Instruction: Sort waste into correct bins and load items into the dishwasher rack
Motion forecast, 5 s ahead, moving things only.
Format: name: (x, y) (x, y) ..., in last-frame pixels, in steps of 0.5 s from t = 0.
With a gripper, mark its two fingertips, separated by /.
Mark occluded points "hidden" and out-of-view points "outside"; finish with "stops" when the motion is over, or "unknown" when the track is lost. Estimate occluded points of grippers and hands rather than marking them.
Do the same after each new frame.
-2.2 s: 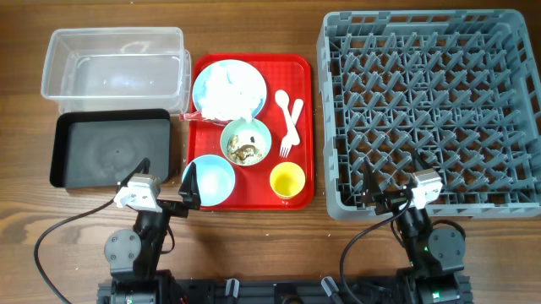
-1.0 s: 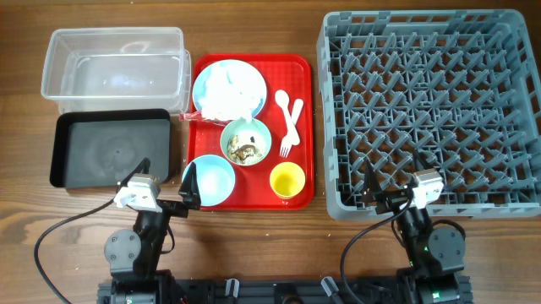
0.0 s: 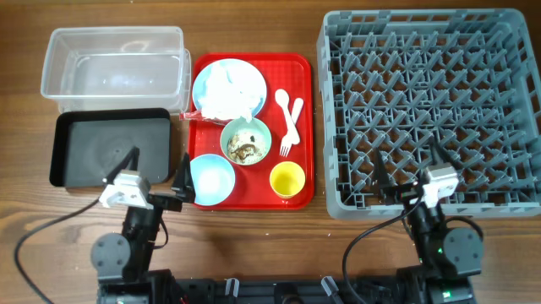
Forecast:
large crumpled white napkin: (228, 100) (228, 100) (214, 78) (200, 56) (186, 34) (171, 57) (156, 80) stops
small crumpled white napkin: (220, 80) (220, 80) hidden hidden hidden hidden (101, 70) stops
red wrapper: (205, 117) (205, 117) (203, 120) (201, 122) (200, 125) (201, 127) (203, 128) (206, 132) (208, 133) (204, 141) (204, 142)
robot's left gripper: (140, 149)/(186, 155) (162, 60)/(208, 58) (213, 105)/(249, 90) (222, 106)/(230, 102) (170, 27)/(170, 27) (122, 77)/(155, 50) (184, 126)/(208, 110) (194, 132)/(211, 117) (202, 123)/(202, 123) (201, 110)/(201, 110) (197, 133)/(216, 126)
robot's right gripper: (376, 150)/(426, 139) (366, 92)/(416, 78) (353, 102)/(398, 91) (352, 105)/(395, 94) stops

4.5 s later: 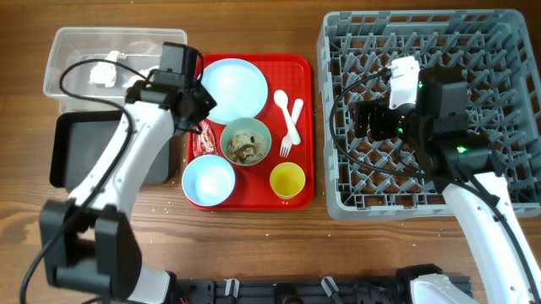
red wrapper: (204, 141) (204, 142) (204, 143) (206, 128) (208, 103) hidden (123, 80) (123, 80) (123, 80) hidden (123, 80)
green bowl: (246, 142) (247, 142) (248, 142) (251, 142) (251, 142) (251, 142) (251, 142) (251, 141) (235, 137) (155, 131) (118, 122)
rice and food scraps: (245, 147) (246, 147) (247, 147) (250, 147) (250, 147) (250, 147) (250, 147) (251, 147) (234, 143) (152, 138) (117, 149)
robot's left gripper: (201, 110)/(201, 110) (197, 133)/(216, 126) (196, 134)/(217, 131) (212, 138)/(212, 138) (187, 65)/(187, 65) (140, 67)/(172, 50) (259, 107)/(290, 101) (269, 126)/(285, 125) (276, 134)/(276, 134) (171, 114)/(171, 114) (109, 110)/(109, 110)
robot's right gripper: (351, 106)/(394, 96) (351, 106)/(394, 96) (350, 107)/(392, 97) (350, 107)/(392, 97) (350, 107)/(392, 97) (350, 107)/(392, 97) (366, 102)/(408, 103) (382, 106)/(425, 111) stops

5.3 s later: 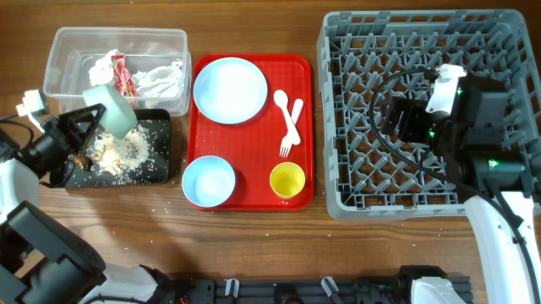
green bowl: (111, 111) (114, 115) (106, 124) (159, 129) (251, 145) (257, 143) stops
yellow cup: (287, 180) (287, 180) (287, 180) (287, 180) (287, 180) (287, 180) (284, 135) (286, 100) (313, 119) (358, 177) (361, 174)
robot's left gripper: (103, 107)/(103, 107) (104, 109)/(103, 109) (91, 111)/(91, 111) (166, 95)/(166, 95) (258, 139)/(280, 137) (269, 168)/(284, 170) (266, 107)/(266, 107) (271, 106)/(271, 106) (230, 111)/(250, 102) (201, 116)/(228, 106) (195, 119)/(231, 106)
robot's right gripper: (382, 104)/(426, 108) (382, 104)/(426, 108) (382, 104)/(426, 108) (383, 99)/(427, 103) (383, 98)/(427, 103) (377, 100)/(419, 105) (333, 104)/(356, 93) (282, 114)/(283, 99) (328, 127)/(345, 130) (347, 174)/(385, 177) (311, 89)/(350, 90)

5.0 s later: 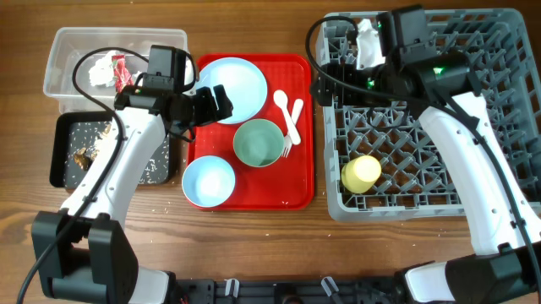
green bowl: (259, 143) (259, 143) (259, 141) (276, 117) (370, 28) (370, 29) (354, 61) (349, 71) stops
robot's left gripper: (195, 119)/(231, 106) (169, 115)/(203, 97) (169, 115)/(204, 97) (169, 115)/(204, 97) (169, 115)/(203, 97) (169, 115)/(203, 97) (169, 115)/(203, 97) (169, 115)/(203, 97) (169, 115)/(203, 97) (148, 92)/(190, 81) (123, 85)/(169, 75)
robot's right gripper: (311, 89)/(350, 90) (274, 124)/(304, 123) (283, 140)/(283, 140) (292, 128)/(293, 128) outside (374, 39)/(377, 37) (327, 66)/(353, 44) (251, 110)/(282, 101) (233, 161)/(256, 156) (229, 167)/(251, 162) (224, 181)/(237, 175)

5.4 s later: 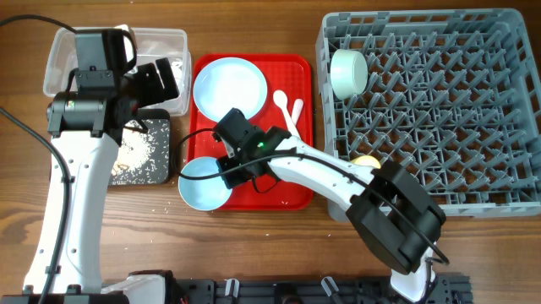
light blue bowl: (205, 183) (275, 118) (384, 79) (380, 91) (360, 121) (352, 130) stops
light blue plate: (230, 90) (230, 90) (230, 90) (230, 90) (230, 90) (230, 90) (230, 95) (267, 65) (324, 38) (374, 47) (396, 52)
robot's right gripper: (229, 175)/(229, 175) (296, 119)/(296, 119) (415, 80)/(415, 80) (389, 93)/(389, 93) (350, 122)/(369, 108) (248, 92)/(273, 82) (250, 114)/(265, 115) (268, 108)/(268, 108) (448, 22)/(448, 22) (433, 32)/(435, 31) (383, 37)/(432, 23)

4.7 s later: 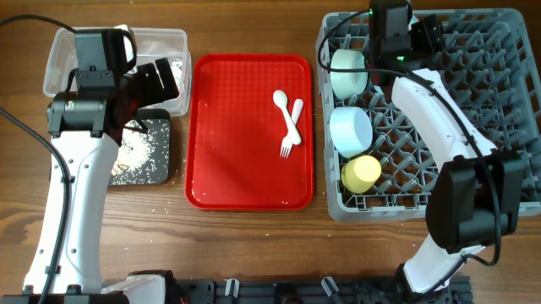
white plastic spoon: (287, 116) (287, 116) (287, 116) hidden (286, 116) (302, 120) (346, 128) (391, 135) (384, 125) (378, 115) (375, 111)
white plastic fork: (292, 128) (292, 128) (292, 128) (291, 129) (288, 129) (284, 129) (283, 129) (281, 130) (280, 132) (279, 134) (277, 138)
robot's right gripper: (404, 39)/(440, 25) (328, 36)/(369, 27) (256, 126)/(285, 121) (275, 126)/(299, 125) (282, 128)/(296, 128) (279, 132)/(285, 131) (295, 95)/(302, 94) (389, 122)/(419, 123) (283, 99)/(304, 102) (271, 136)/(285, 141) (272, 144)/(273, 144)

